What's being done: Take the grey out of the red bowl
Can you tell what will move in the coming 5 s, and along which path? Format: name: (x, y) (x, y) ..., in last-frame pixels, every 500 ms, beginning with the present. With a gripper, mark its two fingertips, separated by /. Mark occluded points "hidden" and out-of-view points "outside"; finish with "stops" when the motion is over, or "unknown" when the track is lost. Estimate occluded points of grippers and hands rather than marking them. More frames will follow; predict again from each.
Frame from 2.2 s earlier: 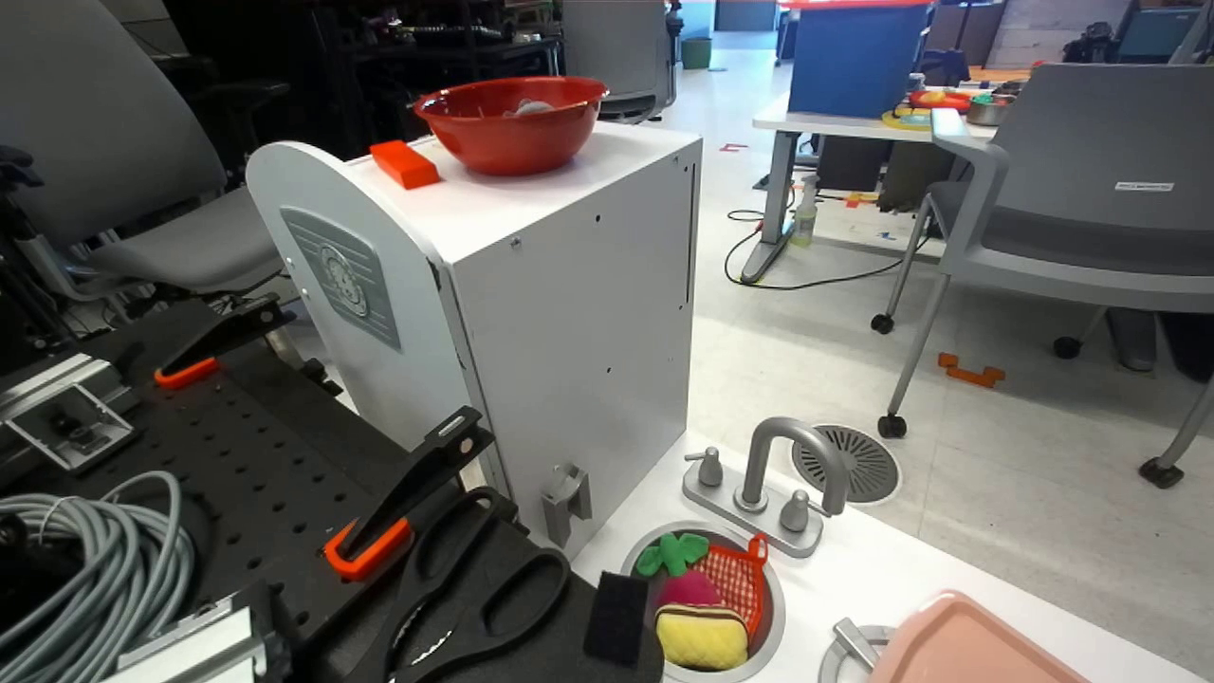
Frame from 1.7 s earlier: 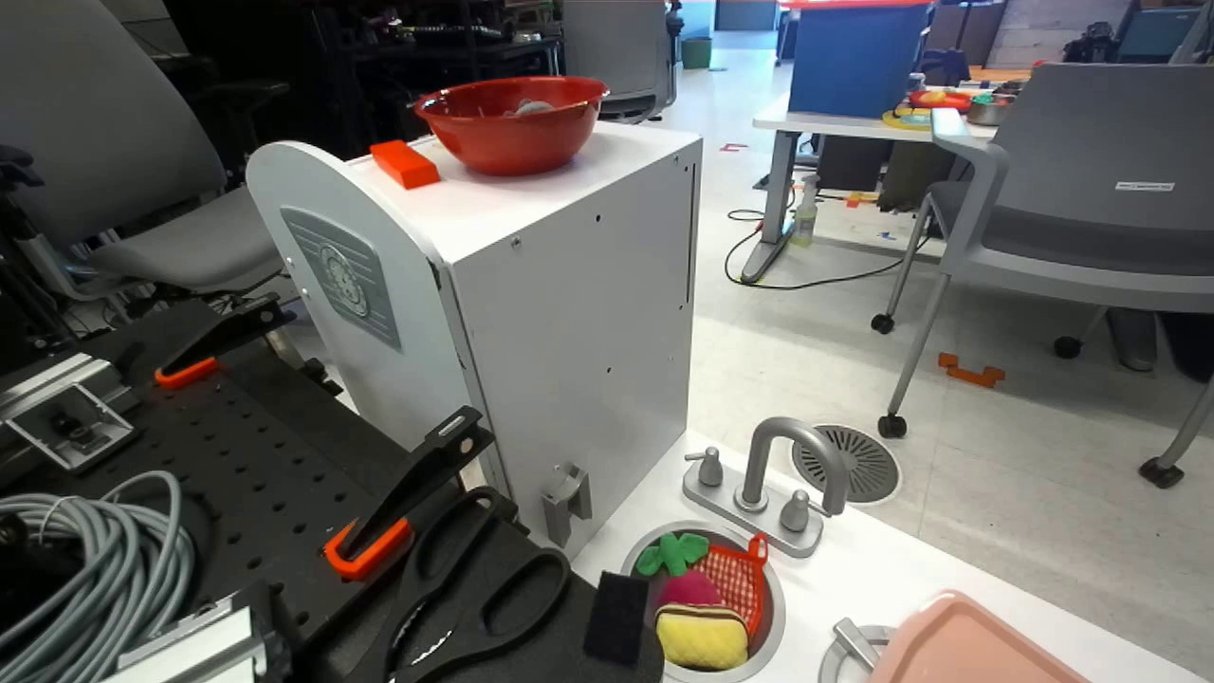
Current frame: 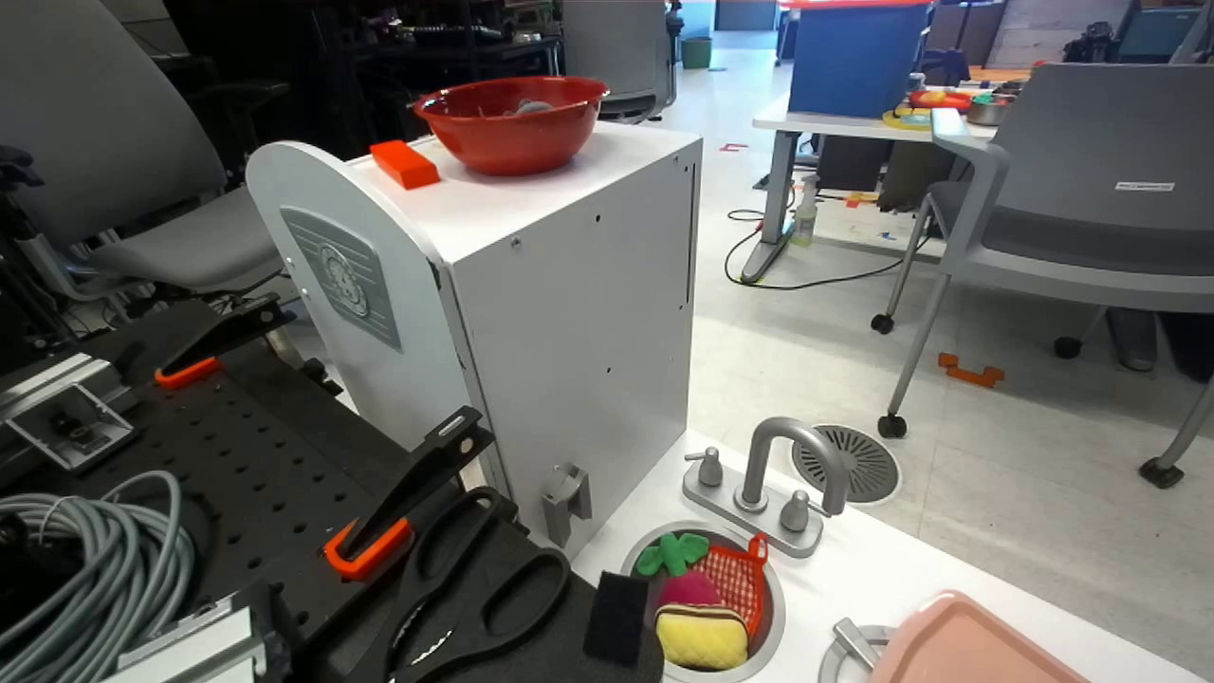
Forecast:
robot gripper: outside outside (421, 27)/(541, 19) (470, 75)/(585, 69) (491, 74)/(603, 68) (485, 50)/(592, 39) (460, 29)/(567, 15) (446, 47)/(555, 36) (449, 75)/(559, 71) (462, 108)/(567, 106) (469, 109)/(570, 115)

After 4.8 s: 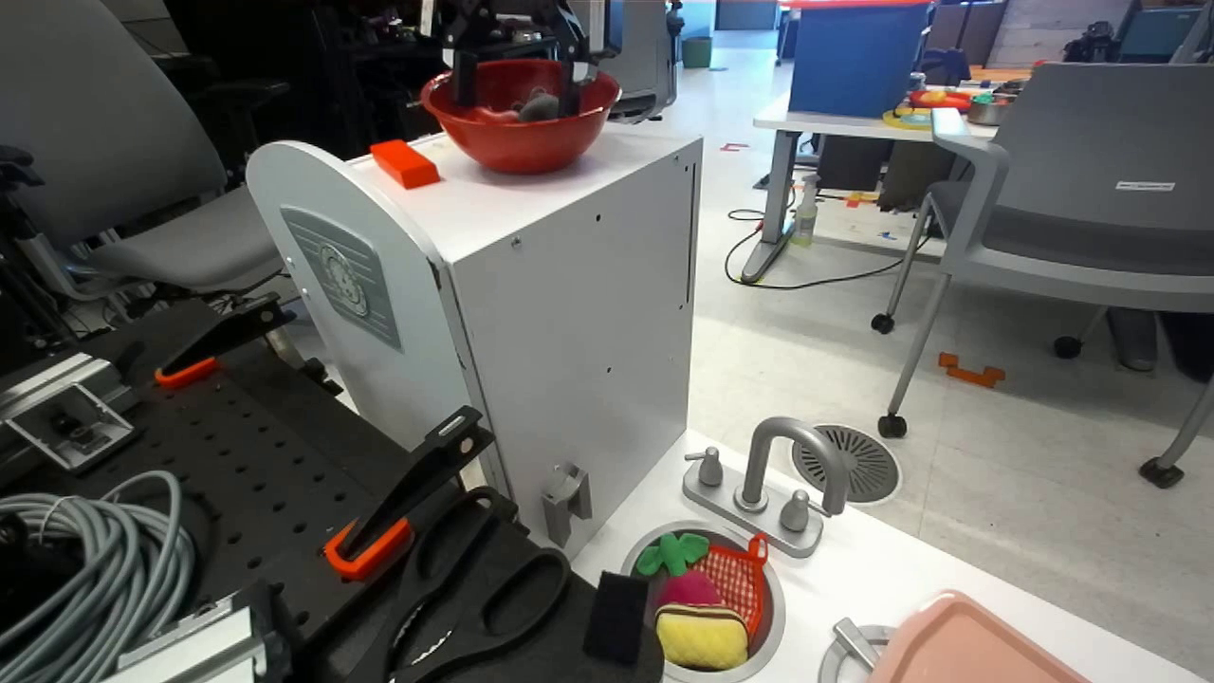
robot gripper: (465, 110)/(569, 118) (475, 107)/(570, 111) (496, 113)/(554, 111) (513, 117)/(534, 115) (519, 83)/(531, 83) (528, 15)/(540, 15) outside outside (477, 19)/(589, 8) (486, 49)/(599, 32) (499, 60)/(608, 43)

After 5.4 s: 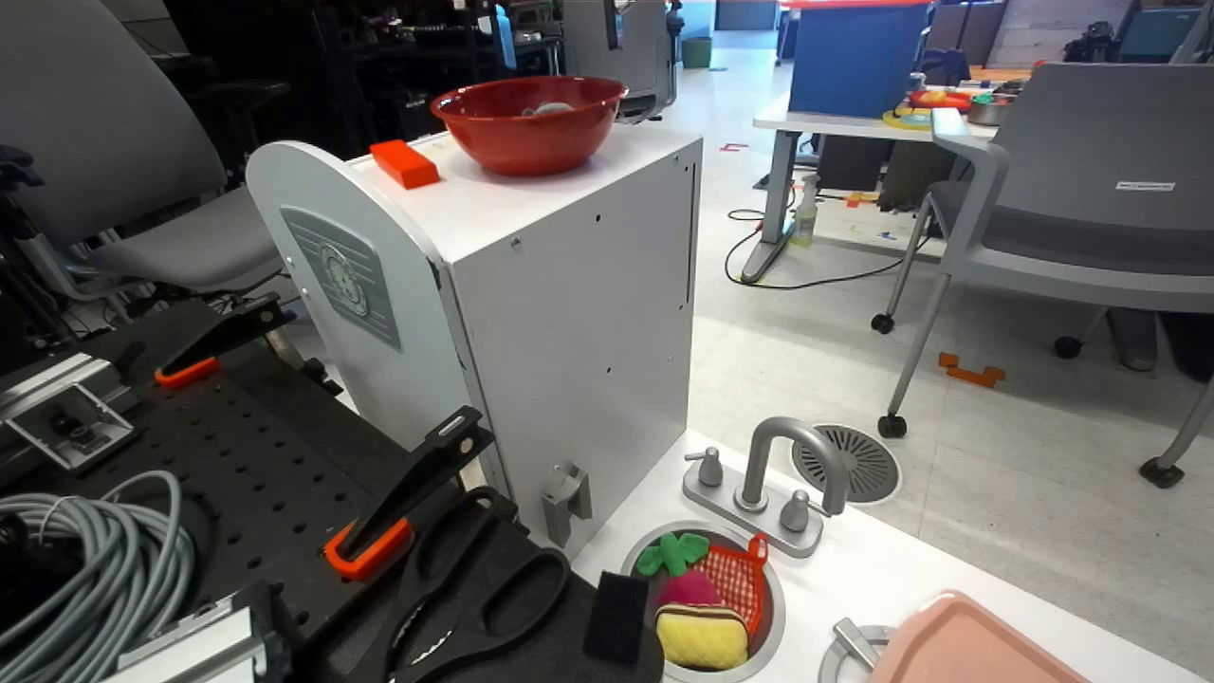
robot gripper: (508, 68)/(615, 51) (507, 57)/(612, 41) (486, 51)/(586, 44) (476, 69)/(579, 65) (467, 87)/(571, 85) (484, 97)/(561, 95) (502, 108)/(552, 104) (517, 115)/(543, 112) (523, 114)/(538, 113) (514, 109)/(560, 107) (489, 97)/(586, 102)

